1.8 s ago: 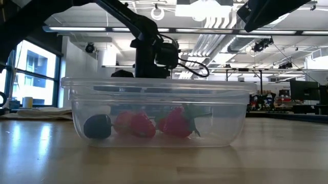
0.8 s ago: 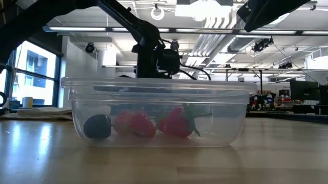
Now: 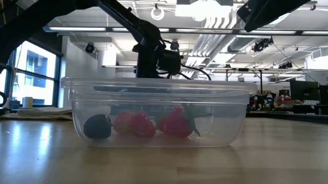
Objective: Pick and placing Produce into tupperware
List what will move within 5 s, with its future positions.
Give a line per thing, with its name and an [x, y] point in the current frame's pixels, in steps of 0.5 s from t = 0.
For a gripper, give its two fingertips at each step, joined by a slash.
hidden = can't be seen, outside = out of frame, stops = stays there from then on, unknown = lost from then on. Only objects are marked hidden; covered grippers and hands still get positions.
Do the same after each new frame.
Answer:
red cherry with stem: hidden hidden hidden hidden hidden [140, 43] hidden hidden [128, 34] [149, 61] [148, 93]
robot's left gripper: [142, 119]/[136, 118] [142, 119]/[136, 118] [142, 119]/[136, 118] [137, 118]/[135, 118] [147, 97]/[145, 96] [141, 56]/[139, 55] [123, 6]/[120, 4] outside [132, 38]/[125, 37] [153, 73]/[148, 72] [151, 96]/[145, 95]

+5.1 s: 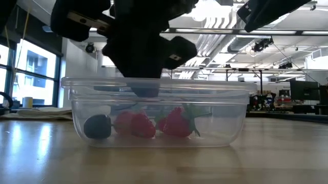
red cherry with stem: [147, 99] [142, 113] [138, 124] stops
orange-red raspberry: [126, 123] [118, 123] [112, 123] stops
robot's left gripper: [152, 99]/[145, 99] [141, 114]/[134, 114] [145, 115]/[130, 114] [149, 87]/[139, 85] [131, 59]/[125, 57] [138, 69]/[134, 67] [135, 68]/[131, 66] [138, 70]/[132, 69] [141, 95]/[134, 95] [143, 100]/[134, 99] [153, 100]/[137, 99]

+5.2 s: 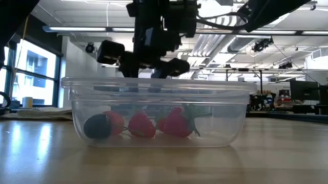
strawberry with broad green leaves: [136, 114] [132, 115] [129, 115] [124, 116] [120, 117] [120, 117] [120, 117] [120, 117] [119, 116] [117, 116] [113, 115]
robot's left gripper: [151, 103]/[136, 101] [145, 119]/[129, 117] [129, 117]/[115, 114] [120, 116]/[106, 112] [112, 122]/[97, 118] [114, 124]/[99, 120] [115, 124]/[100, 120] [114, 124]/[101, 120] [115, 121]/[101, 117] [132, 90]/[126, 88] [131, 91]/[121, 86]

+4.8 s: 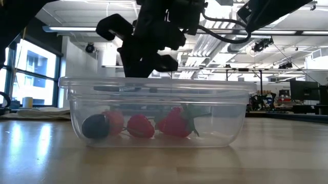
strawberry with broad green leaves: [117, 116] [107, 114] [71, 120] hidden hidden hidden hidden hidden hidden hidden hidden
robot's left gripper: [135, 89]/[129, 87] [116, 108]/[103, 102] [112, 106]/[100, 100] [99, 72]/[85, 62] [100, 50]/[83, 42] [87, 69]/[67, 65] [88, 96]/[65, 95] [95, 109]/[74, 110] [97, 109]/[79, 108] [95, 115]/[76, 114] [96, 120]/[74, 120]

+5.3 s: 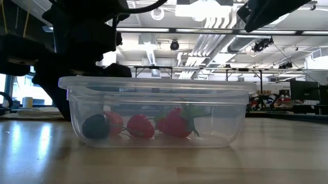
robot's left gripper: [97, 120]/[72, 121] [101, 120]/[74, 123] [99, 125]/[71, 130] [101, 119]/[72, 122] [101, 119]/[72, 122] [101, 129]/[72, 133] [96, 130]/[72, 132] [100, 126]/[80, 129] [97, 127]/[78, 129] stops

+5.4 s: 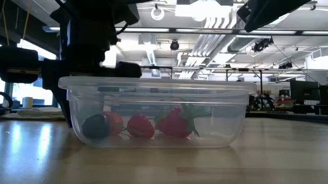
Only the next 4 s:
strawberry with broad green leaves: hidden [118, 53] [157, 16] [181, 55] [187, 97] [189, 108] [188, 114] [186, 119] [184, 120]
strawberry with long stem: [177, 122] [177, 122] [177, 122] [177, 122] [174, 122] [170, 122] [168, 123] stops
robot's left gripper: [94, 125]/[74, 127] [109, 80]/[92, 80] [167, 1]/outside [186, 64]/[170, 65] [211, 97]/[197, 99] [198, 116]/[183, 119] [194, 126]/[178, 129] [194, 127]/[175, 130] [193, 121]/[170, 124]

